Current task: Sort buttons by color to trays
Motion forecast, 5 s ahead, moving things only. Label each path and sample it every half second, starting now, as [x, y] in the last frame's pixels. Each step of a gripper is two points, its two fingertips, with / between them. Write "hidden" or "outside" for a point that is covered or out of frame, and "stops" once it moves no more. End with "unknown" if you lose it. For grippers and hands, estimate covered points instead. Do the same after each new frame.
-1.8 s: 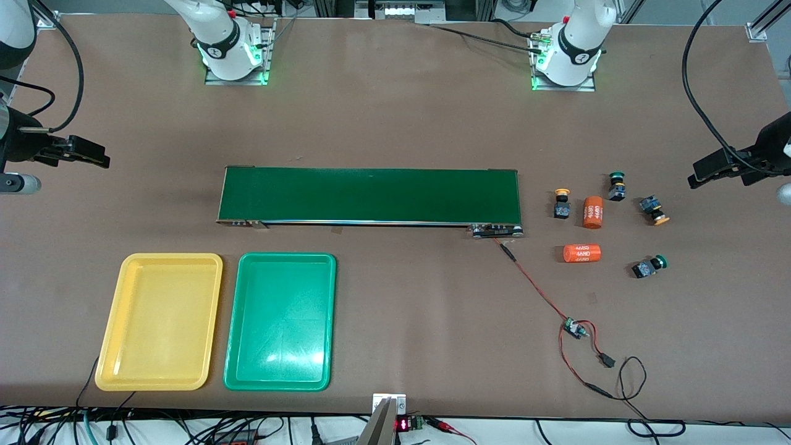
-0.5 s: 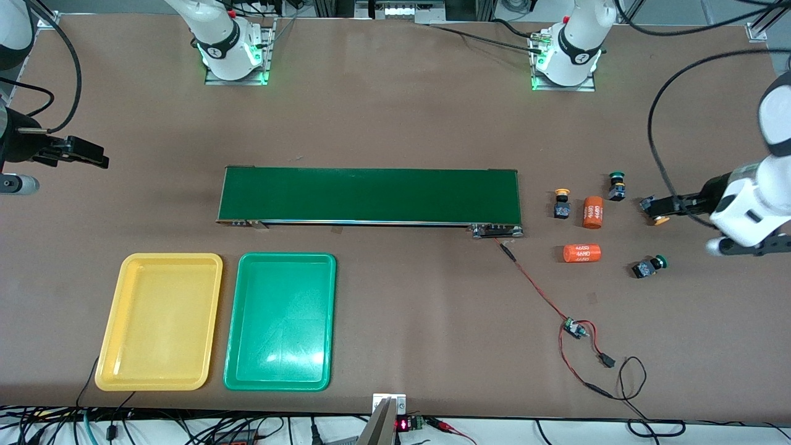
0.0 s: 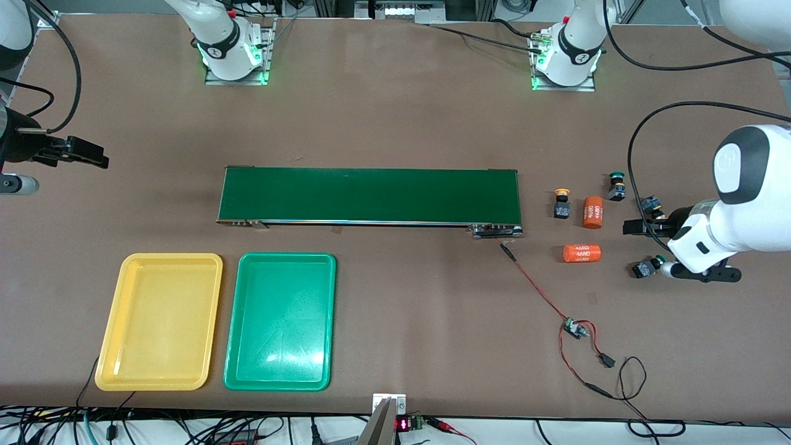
orange cylinder: [582, 253] [582, 253] [582, 253] [582, 253] [582, 253] [583, 255] [580, 248] hidden [499, 187] stops
robot's left gripper: [625, 230]/[664, 233] [604, 218]/[630, 235] [589, 234]/[608, 262] [580, 237]/[593, 267] [574, 239]/[584, 270] [575, 245]/[578, 263] [580, 243]/[584, 261] [533, 205]/[533, 224] [501, 181]/[498, 199] [494, 181]/[491, 198] [499, 185]/[496, 214]
robot's right gripper: [58, 162]/[105, 164] [58, 162]/[104, 164] [55, 162]/[101, 164] [57, 166]/[101, 169] [55, 166]/[99, 169] [54, 167]/[98, 170] [51, 167]/[96, 170] [48, 167]/[93, 170] [39, 167]/[85, 171] [36, 168]/[82, 172] [33, 169]/[79, 173]

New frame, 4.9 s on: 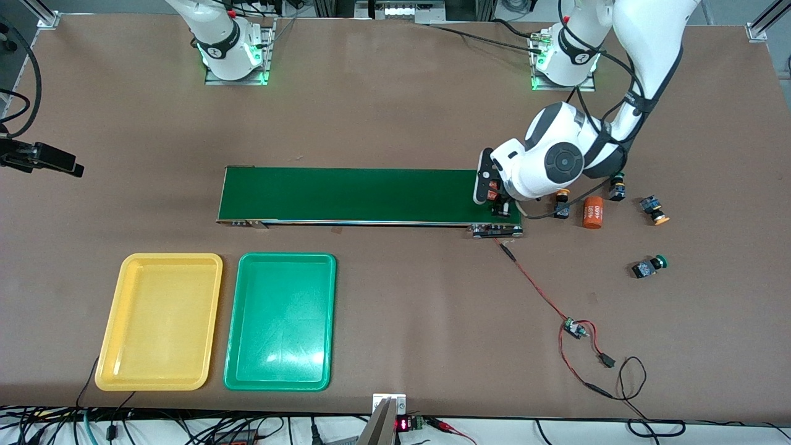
orange cylinder: [496, 190] [487, 190] [479, 190] [472, 190] [464, 190] [457, 190] [450, 190] [442, 190] [435, 190] [428, 190] [420, 190]
robot's left gripper: [496, 182]/[492, 209] [557, 204]/[563, 240] [597, 209]/[611, 241] [592, 211]/[616, 233] [577, 206]/[606, 217] [560, 204]/[590, 211] [549, 204]/[578, 210] [545, 200]/[572, 206] [549, 200]/[562, 203] [558, 208]/[572, 212] [513, 192]/[527, 197]
robot's right gripper: [34, 168]/[80, 172] [28, 171]/[75, 176] [28, 171]/[75, 176] [26, 173]/[73, 177] [26, 173]/[73, 177] [25, 173]/[72, 178] [18, 172]/[65, 177] stops

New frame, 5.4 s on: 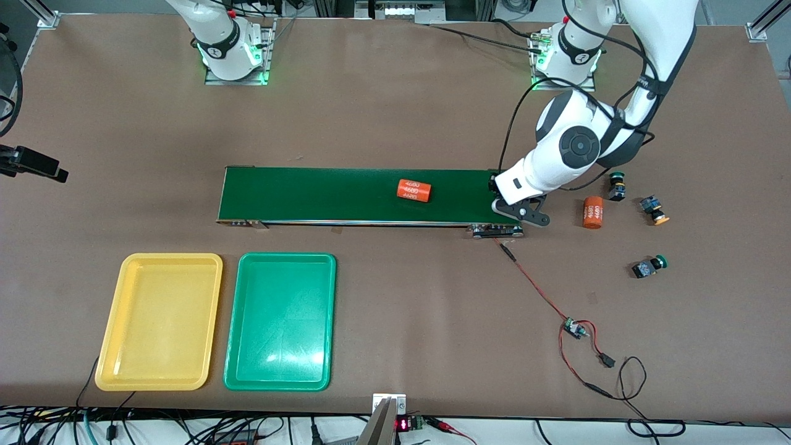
orange cylinder: [414, 190] [407, 190] [400, 190] [393, 190] [387, 190] [379, 190] [372, 189] [365, 189] [358, 189] [352, 189] [345, 189]
yellow push button: hidden [496, 201] [491, 201] [484, 201] [477, 201] [470, 201] [463, 201] [455, 201] [448, 201] [442, 201] [435, 201]
green push button: [617, 187] [617, 187] hidden hidden [617, 187] [617, 187] [617, 187] [617, 187] [616, 187] [634, 199] hidden
robot's left gripper: [496, 194]/[509, 199] [492, 197]/[506, 202] [509, 198]/[543, 207] [603, 222]/[638, 225] [613, 208]/[645, 210] [617, 193]/[647, 196] [605, 188]/[634, 192] [606, 186]/[628, 190] [610, 189]/[620, 191] [628, 201]/[639, 205] [598, 199]/[610, 203]

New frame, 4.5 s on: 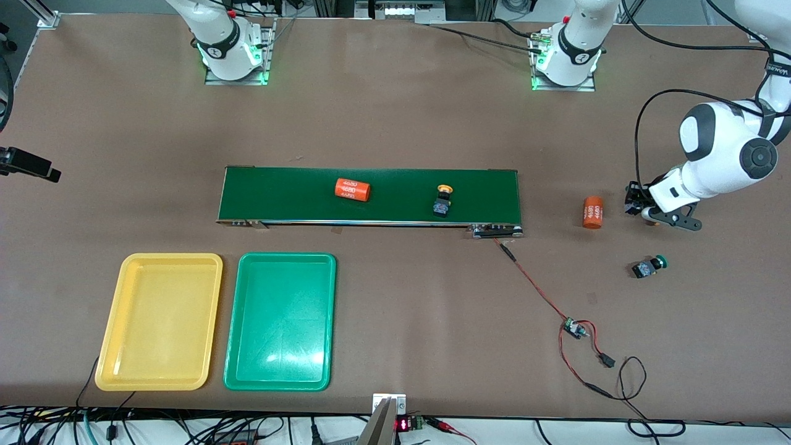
orange cylinder: [352, 189] [345, 189] [338, 189] [331, 189] [324, 189] [317, 189] [310, 189] [304, 188] [296, 188] [289, 188] [283, 188]
yellow push button: [442, 201] [435, 201] [428, 200] [421, 200] [414, 200] [407, 200] [400, 200] [393, 200] [386, 200] [379, 200] [372, 200]
green push button: [634, 199] hidden hidden hidden hidden hidden [484, 199] [477, 199] [470, 199] [464, 199] [457, 199]
robot's left gripper: [628, 201]/[639, 204] [598, 199]/[610, 203] [552, 190]/[564, 194] [511, 197]/[523, 201] [490, 199]/[502, 202] [483, 196]/[504, 201] [516, 206]/[549, 212] [571, 210]/[603, 214] [615, 230]/[649, 243] [636, 242]/[660, 268] [641, 261]/[657, 292]
robot's right gripper: [11, 171]/[57, 177] [11, 171]/[57, 178] [12, 171]/[58, 178] [15, 172]/[61, 178] [8, 169]/[56, 175] [9, 168]/[57, 174] [23, 172]/[71, 175] [40, 176]/[87, 178] [62, 175]/[107, 175] stops

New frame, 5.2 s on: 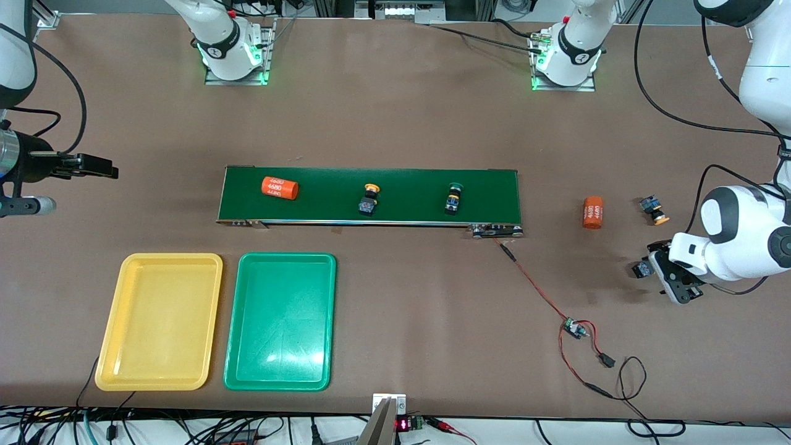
orange cylinder: [279, 188] [273, 188] [266, 188] [259, 188] [252, 187] [245, 187] [237, 187] [229, 187] [220, 184] [209, 180] [199, 176]
yellow push button: [368, 200] [362, 199] [355, 199] [347, 199] [340, 199] [332, 199] [325, 199] [317, 199] [309, 199] [302, 198] [295, 198]
green push button: [454, 199] [446, 198] [439, 198] [432, 198] [424, 198] [417, 198] [409, 198] [401, 198] [393, 198] [384, 198] [376, 198]
green push button: [650, 266] [650, 266] [644, 258] [619, 243] [583, 225] [548, 207] hidden [501, 201] [497, 201] [490, 201] [484, 200]
robot's left gripper: [646, 260]/[663, 290] [637, 253]/[652, 283] [639, 257]/[646, 270] [618, 229]/[627, 241] [586, 202]/[598, 213] [541, 191]/[555, 198] [516, 191]/[530, 195] [494, 193]/[508, 196] [490, 202]/[504, 205] [485, 203]/[510, 209] [570, 220]/[602, 225]
robot's right gripper: [72, 174]/[115, 174] [76, 175]/[118, 172] [81, 177]/[122, 173] [112, 189]/[151, 186] [154, 170]/[191, 172] [203, 155]/[241, 161] [228, 174]/[265, 178] [258, 188]/[292, 191] [268, 187]/[301, 191] [272, 189]/[305, 191] [272, 194]/[304, 196]

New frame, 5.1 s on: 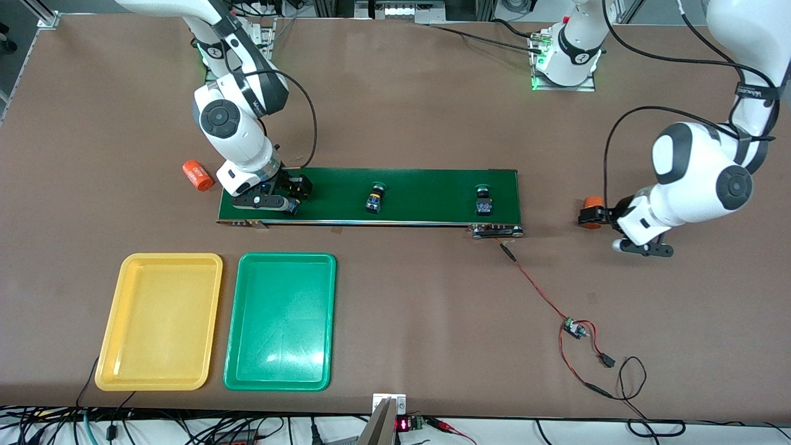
yellow push button: [294, 198] [258, 205] [222, 213] [186, 223] [156, 245] [140, 268] [128, 284] [137, 297] [147, 304] stops
green push button: [374, 198] [367, 198] [359, 198] [352, 198] [343, 197] [335, 197] [328, 197] [319, 197] [311, 197] [304, 197] [298, 197]
green push button: [483, 200] [475, 200] [467, 200] [460, 200] [452, 200] [444, 200] [435, 199] [427, 199] [419, 199] [411, 199] [405, 199]
orange cylinder: [593, 213] [593, 213] [593, 213] [594, 213] [596, 214] [581, 214] [555, 213] [525, 200] [506, 192] [497, 188] [493, 189]
robot's left gripper: [579, 221]/[610, 225] [589, 219]/[620, 225] [575, 214]/[603, 220] [587, 214]/[602, 218] [588, 216]/[604, 222] [573, 209]/[586, 221] [552, 205]/[560, 221] [519, 193]/[522, 210] [506, 185]/[506, 202] [495, 180]/[494, 197] [490, 182]/[490, 200]
robot's right gripper: [273, 195]/[304, 197] [272, 206]/[290, 206] [246, 216]/[263, 217] [177, 230]/[195, 228] [154, 255]/[172, 250] [131, 278]/[148, 272] [120, 292]/[139, 286] [130, 306]/[148, 299] [125, 312]/[159, 298] [136, 296]/[173, 287] [141, 250]/[179, 245]

